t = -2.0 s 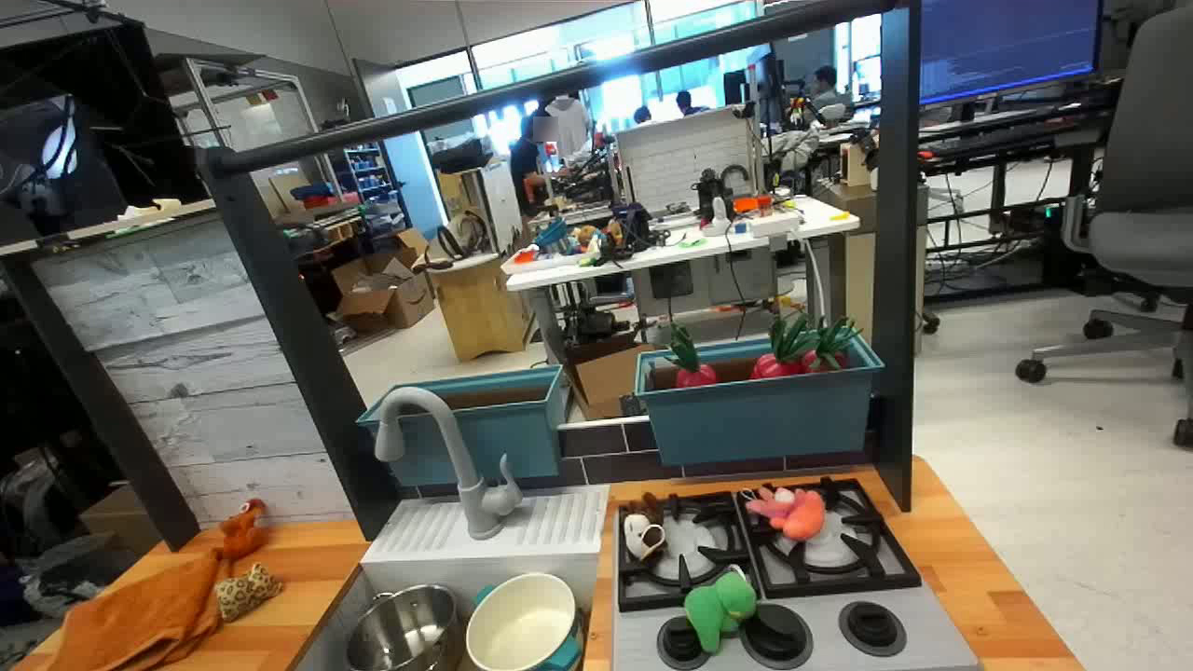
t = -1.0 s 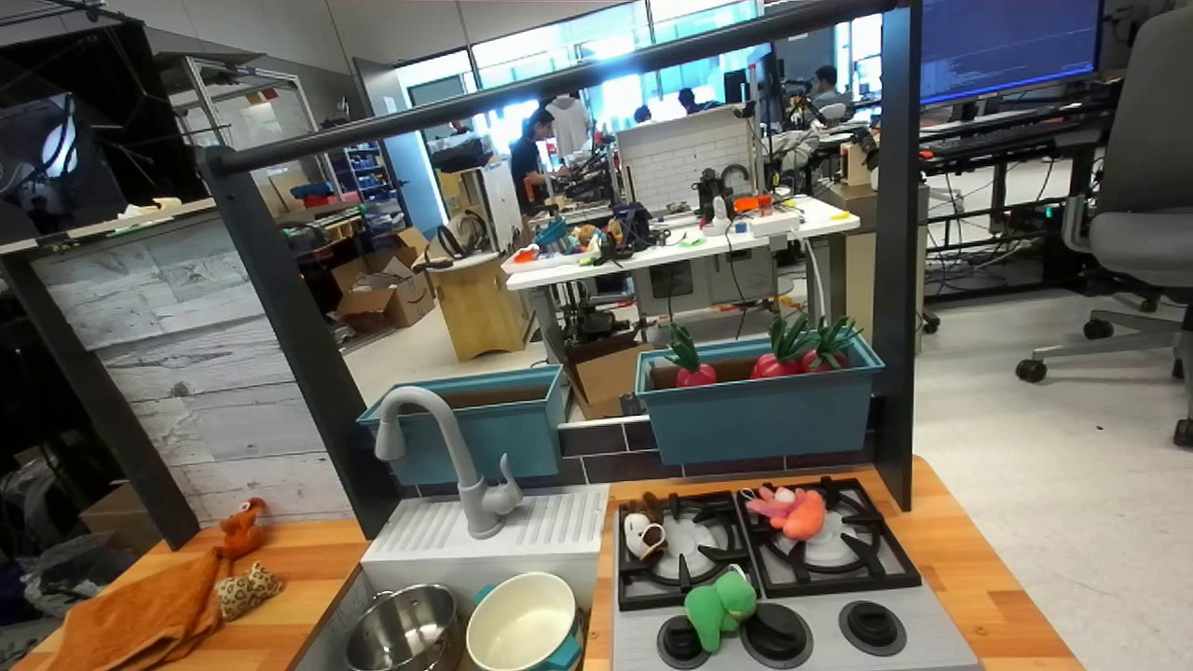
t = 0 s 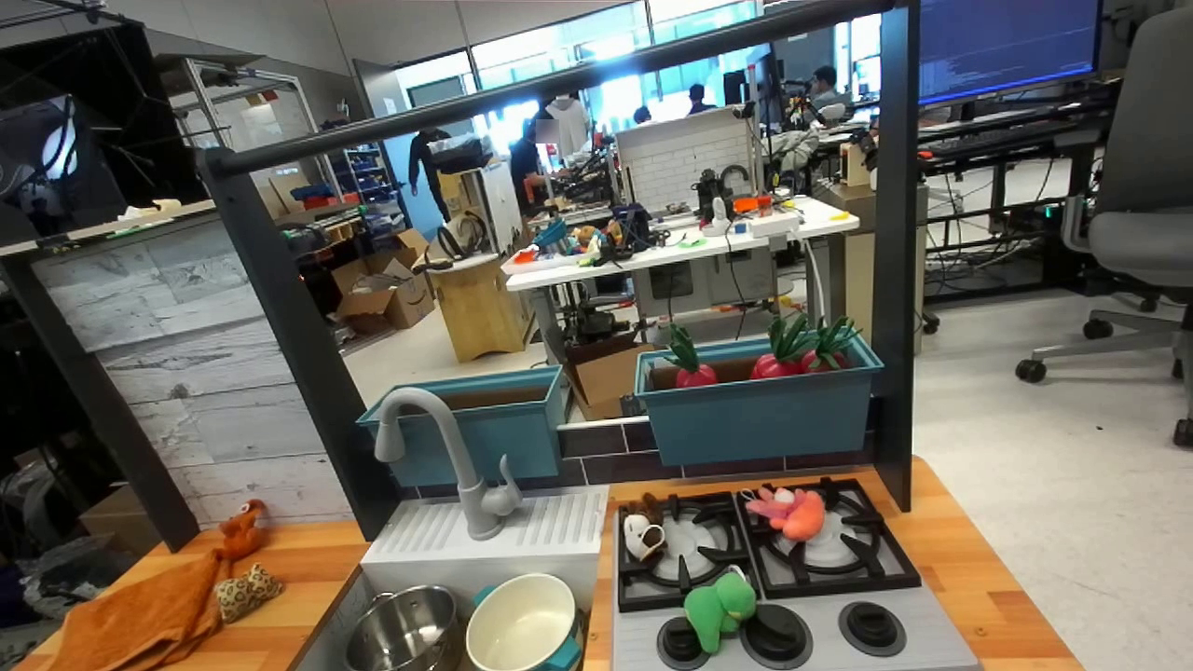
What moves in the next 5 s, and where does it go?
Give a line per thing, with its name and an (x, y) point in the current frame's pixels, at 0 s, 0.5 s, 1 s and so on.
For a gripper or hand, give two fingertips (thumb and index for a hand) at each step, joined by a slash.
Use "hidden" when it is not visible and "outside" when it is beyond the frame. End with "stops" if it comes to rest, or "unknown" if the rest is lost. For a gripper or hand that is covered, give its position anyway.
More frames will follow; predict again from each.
orange plush toy: (241, 531) (241, 531) (241, 531) (241, 531) (241, 531) (241, 531) (241, 531) (241, 531) (257, 523) (286, 520) (318, 526)
gripper: outside (11, 204)/outside (44, 221)/outside (134, 354)/(30, 361) (207, 467)/(126, 474) (228, 473)/(153, 480) (262, 515)/(200, 517) (255, 529)/(210, 531) (260, 520)/(250, 520) (278, 510)/(274, 509) (325, 515)/(322, 514)

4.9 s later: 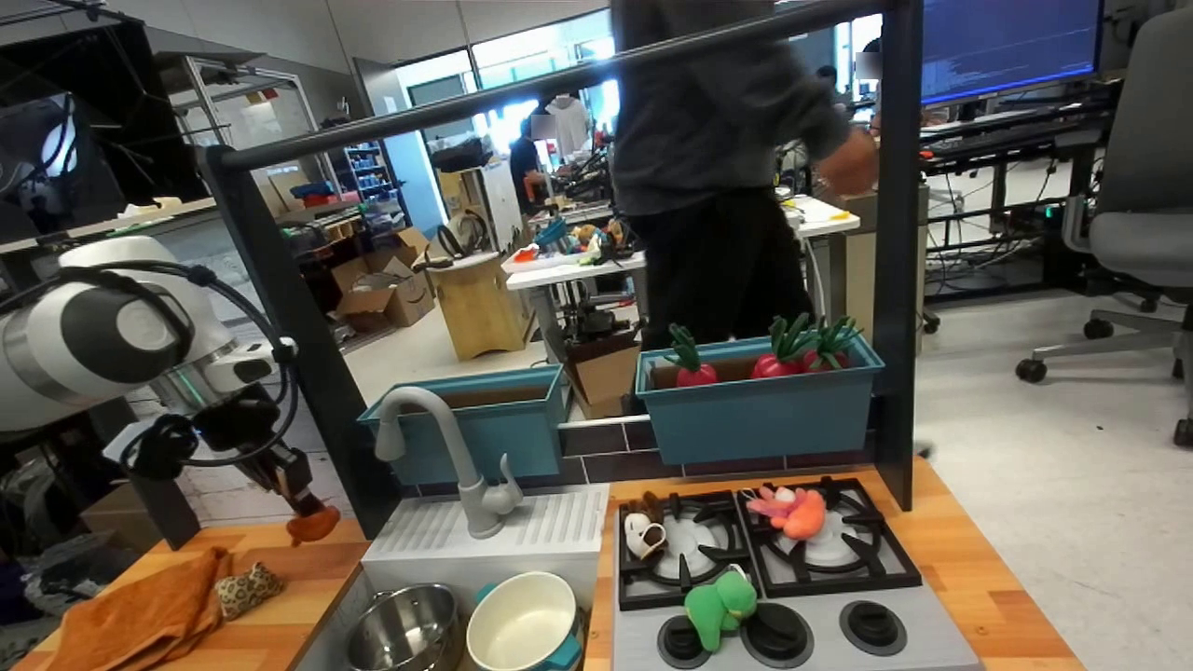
orange plush toy: (311, 522) (360, 551) (390, 581) (392, 613) (393, 645) stops
leopard-spotted plush toy: (246, 593) (246, 593) (246, 593) (246, 593) (246, 593) (249, 591) (266, 587) (372, 570) (468, 557) (497, 565) (499, 577)
gripper: (312, 512)/(310, 511) (387, 539)/(385, 538) (390, 556)/(381, 550) (325, 566)/(295, 556) (279, 565)/(234, 562) (284, 591)/(237, 589) (272, 593)/(255, 591) (357, 584)/(351, 580) (488, 562)/(483, 555) (535, 571)/(532, 562) (501, 597)/(499, 574)

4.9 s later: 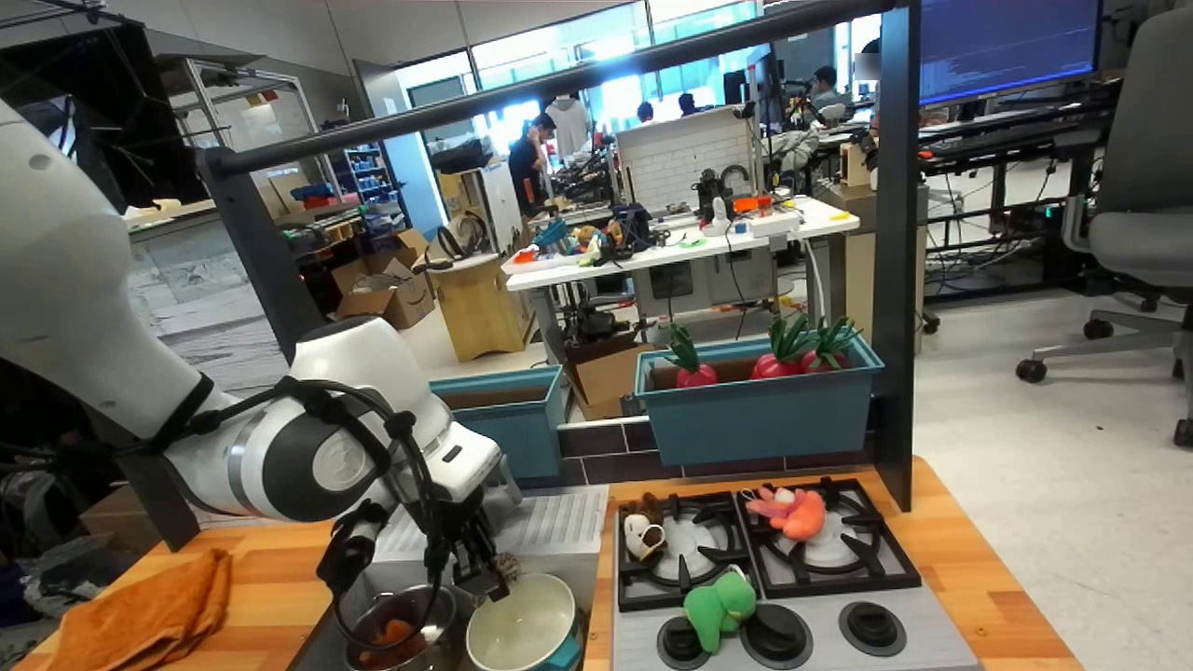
leopard-spotted plush toy: (496, 572) (519, 612) (533, 636) stops
white and brown plush toy: (643, 529) (643, 529) (643, 529) (643, 529) (643, 529) (643, 529) (643, 529) (643, 529) (662, 515) stops
gripper: (502, 595)/(500, 577) (523, 608)/(520, 567) (620, 545)/(609, 478) (627, 552)/(617, 492) (609, 548)/(606, 528) (597, 552)/(593, 529) (625, 513)/(618, 457) (638, 527)/(631, 471) (649, 533)/(642, 500) (651, 534)/(646, 508) (654, 555)/(645, 507)

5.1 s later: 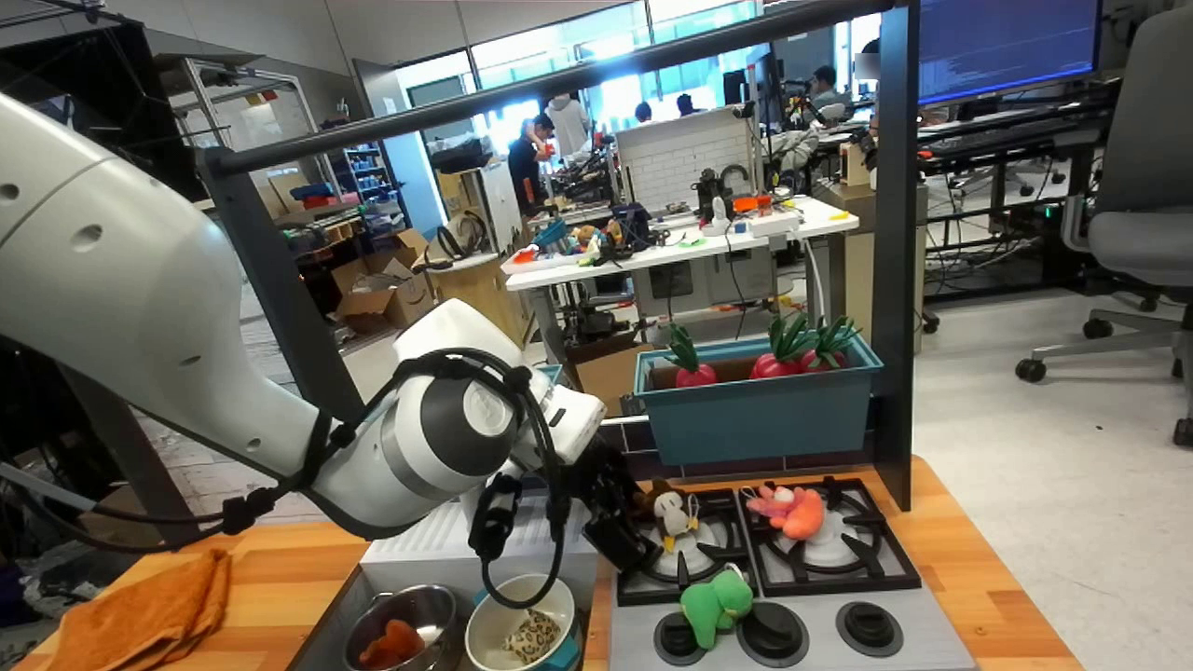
human hand: outside outside outside outside outside outside outside (805, 518)/(770, 548) (787, 520)/(750, 545) (765, 522)/(726, 541) (854, 547)/(810, 566)

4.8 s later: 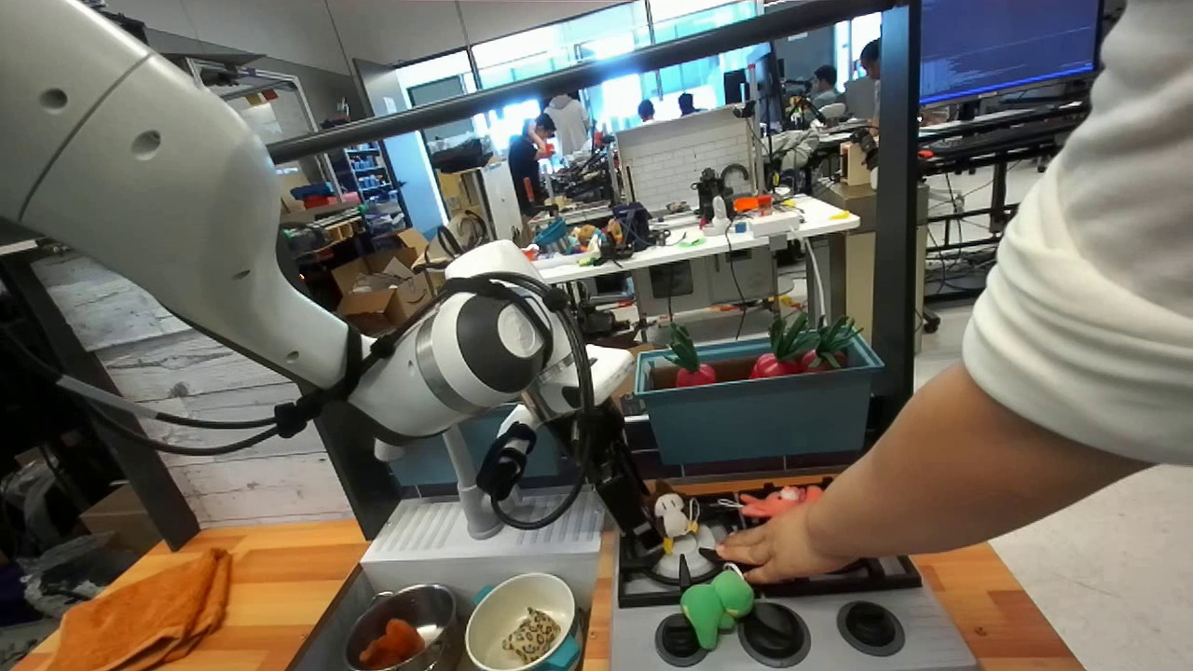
white and brown plush toy: (667, 511) (675, 515) (680, 518) (680, 518) (680, 518) (682, 518) (598, 546) (493, 581) (404, 611) (415, 610) (421, 612)
human hand: (761, 522)/(719, 541) (995, 585)/(947, 603) (1135, 623)/(1083, 641) outside outside outside outside outside outside outside outside
gripper: (657, 541)/(647, 503) (662, 549)/(652, 507) (651, 492)/(638, 462) (658, 519)/(635, 466) (683, 522)/(658, 474) (693, 525)/(681, 505) (641, 534)/(635, 526) (479, 590)/(471, 583) (412, 603)/(403, 596) (418, 598)/(408, 590) (421, 603)/(382, 572)

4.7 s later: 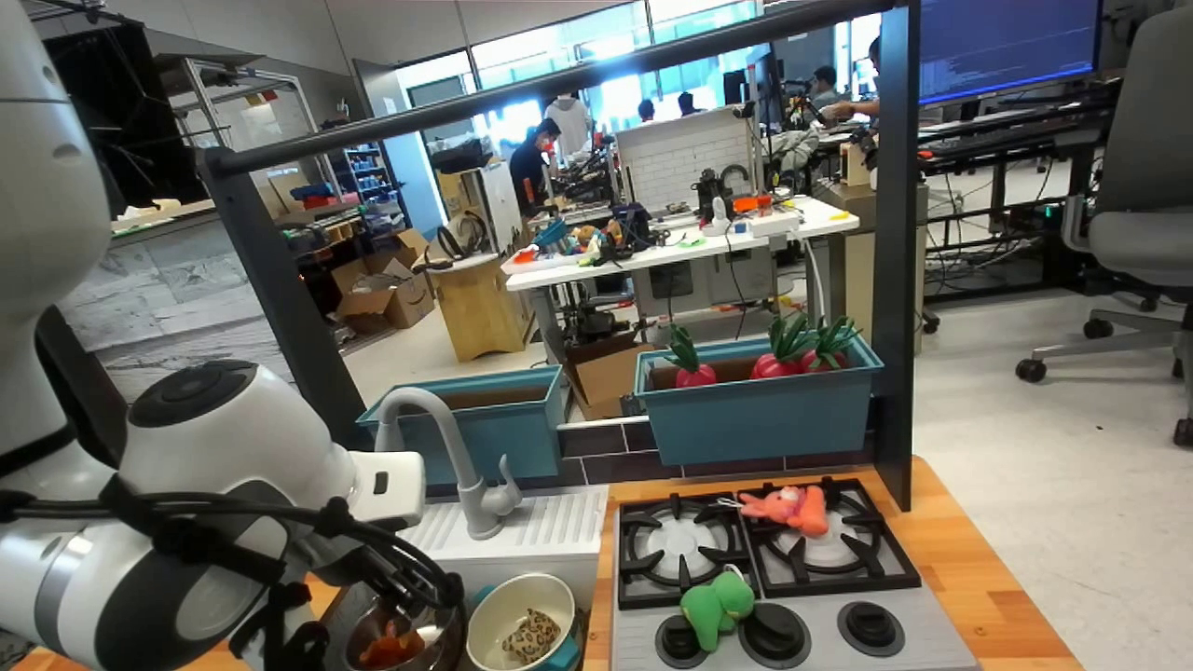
gripper: (420, 607)/(395, 588) (443, 584)/(395, 542) (534, 508)/(488, 462) (462, 551)/(412, 505) (427, 542)/(393, 485) (481, 568)/(445, 512) (609, 636)/(572, 560) (644, 606)/(604, 531) (722, 593)/(674, 513) (729, 610)/(704, 562) (731, 615)/(712, 575)

